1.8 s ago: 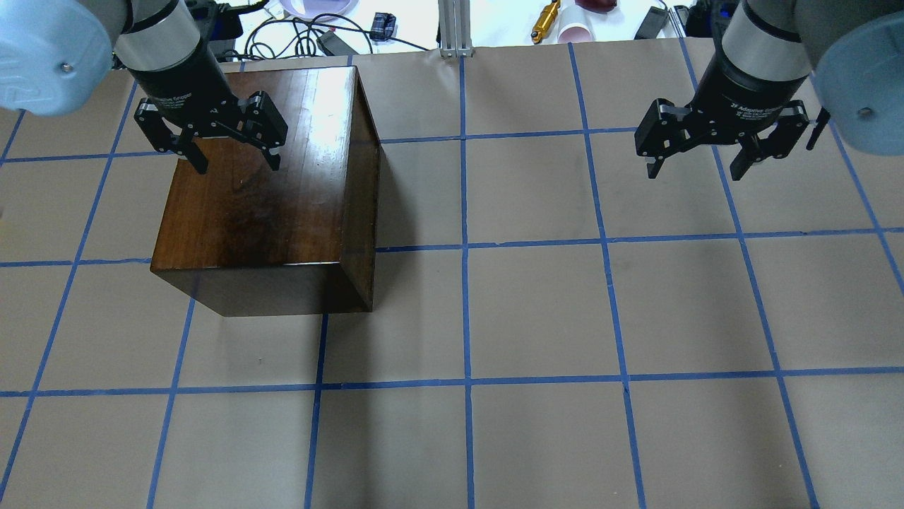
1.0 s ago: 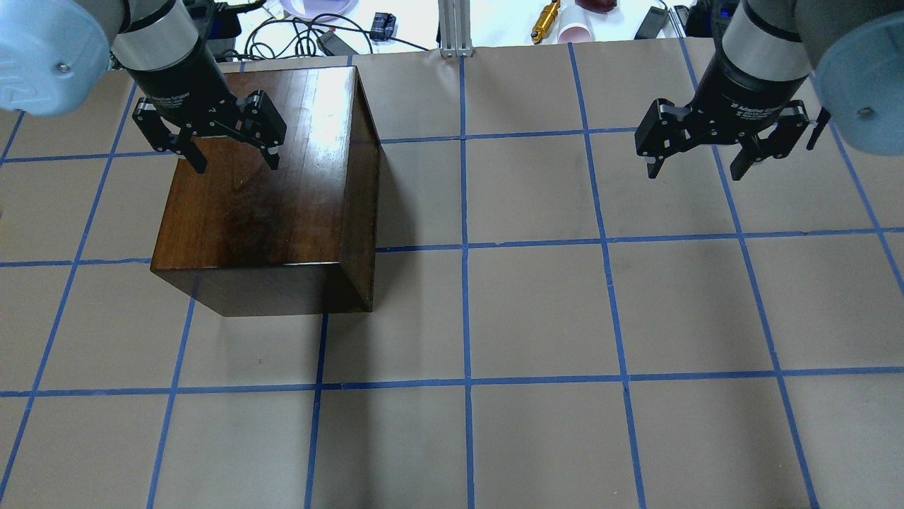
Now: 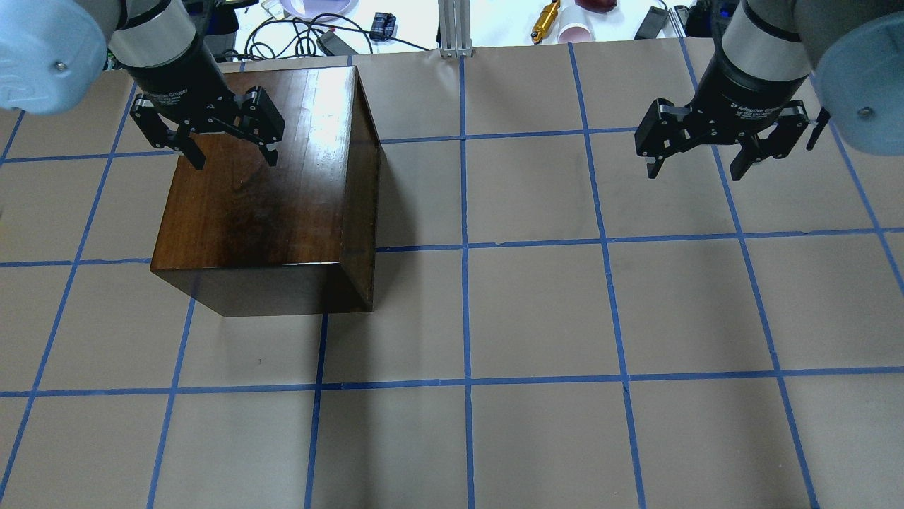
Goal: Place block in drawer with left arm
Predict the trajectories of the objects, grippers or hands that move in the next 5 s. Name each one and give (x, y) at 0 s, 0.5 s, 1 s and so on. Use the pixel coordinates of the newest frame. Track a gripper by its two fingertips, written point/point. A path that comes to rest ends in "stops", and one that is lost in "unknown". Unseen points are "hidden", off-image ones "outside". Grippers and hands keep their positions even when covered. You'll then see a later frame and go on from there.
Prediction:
left gripper: (201, 168)/(274, 164) (191, 164)/(264, 159) (178, 159)/(251, 153) (114, 151)/(183, 142) (77, 148)/(138, 140) (74, 156)/(127, 152) (88, 167)/(133, 165) (113, 184)/(153, 179) (127, 193)/(163, 185) (136, 196)/(167, 185) (144, 200)/(170, 185)

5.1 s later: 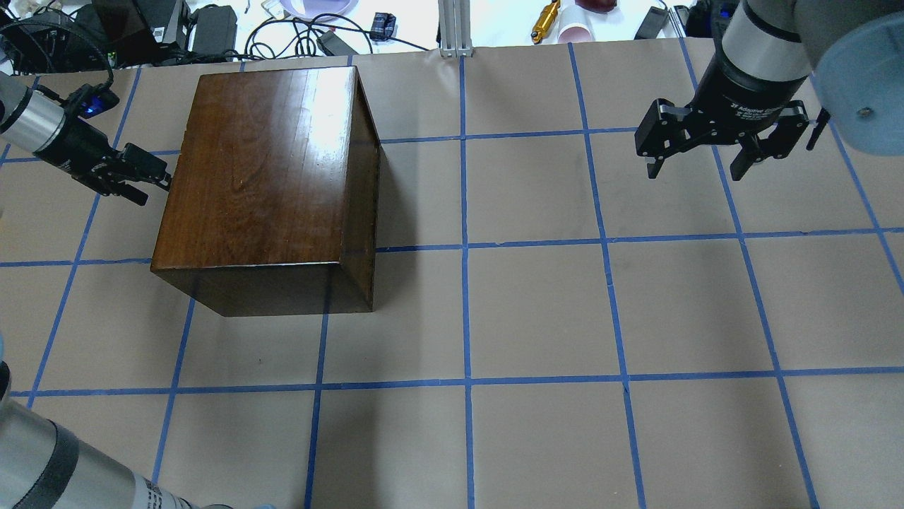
wooden drawer: hidden hidden hidden hidden hidden (248, 185) (243, 185) (236, 186) (231, 187) (225, 187) (220, 187)
left gripper: (145, 201)/(171, 185) (147, 202)/(172, 185) (149, 204)/(174, 184) (149, 204)/(175, 183) (145, 199)/(172, 180) (141, 196)/(170, 179) (136, 197)/(166, 180) (127, 191)/(163, 178) (120, 188)/(160, 178) (112, 184)/(155, 178) (107, 181)/(149, 178)

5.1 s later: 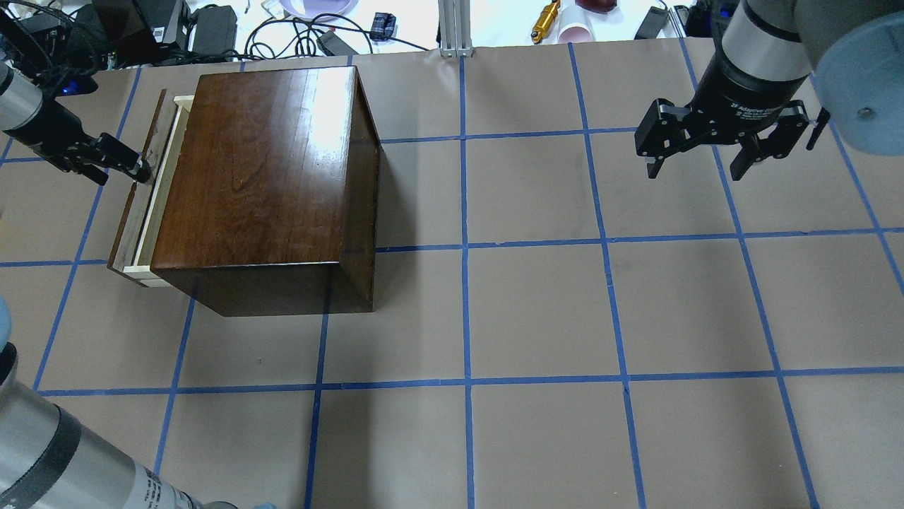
wooden drawer: (219, 187) (211, 187) (203, 187) (196, 188) (191, 188) (183, 187) (183, 188) stops
left gripper: (106, 181)/(148, 178) (98, 178)/(140, 178) (90, 175)/(132, 178) (85, 173)/(127, 178) (80, 171)/(121, 178) (73, 170)/(113, 178) (71, 170)/(112, 179) (70, 170)/(111, 180) (67, 170)/(108, 180) (64, 170)/(105, 180) (39, 168)/(84, 173)

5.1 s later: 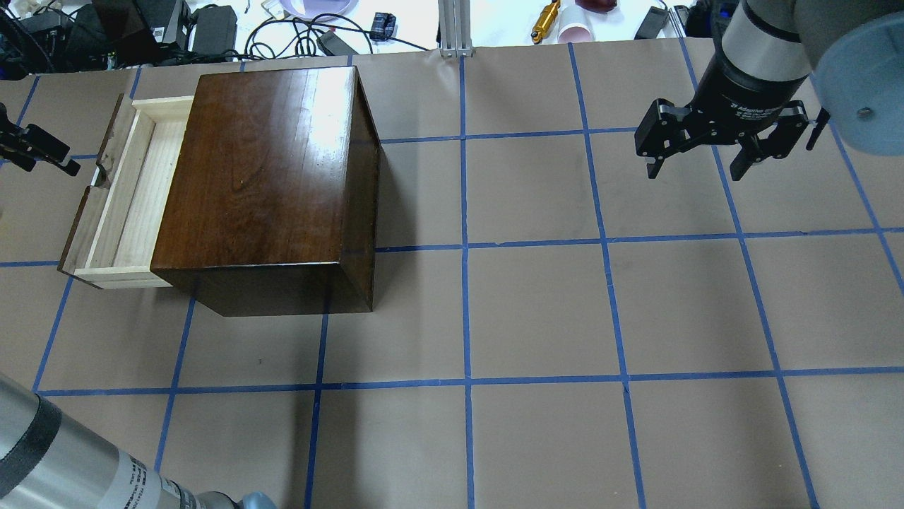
left gripper: (31, 167)/(78, 171) (3, 163)/(54, 165) outside outside outside outside outside outside outside outside (41, 106)/(96, 115)

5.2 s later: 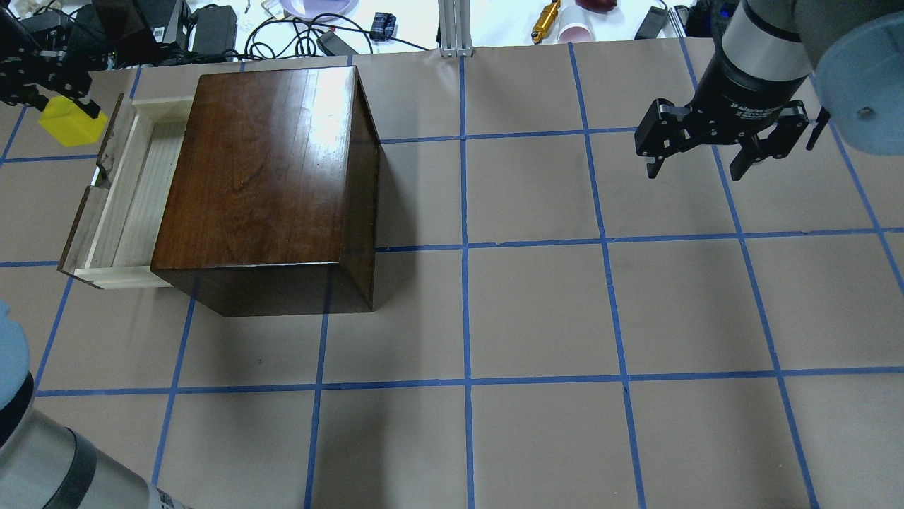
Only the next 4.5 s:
yellow block: (73, 119) (111, 144) (146, 169) (148, 175) stops
left gripper: (41, 106)/(96, 115) (83, 132)/(133, 141) (122, 156)/(168, 165) (119, 154)/(172, 154) (118, 132)/(178, 126) (132, 108)/(199, 100) (175, 115)/(248, 107) (205, 133)/(279, 128) (210, 161)/(284, 154) (209, 172)/(283, 165)

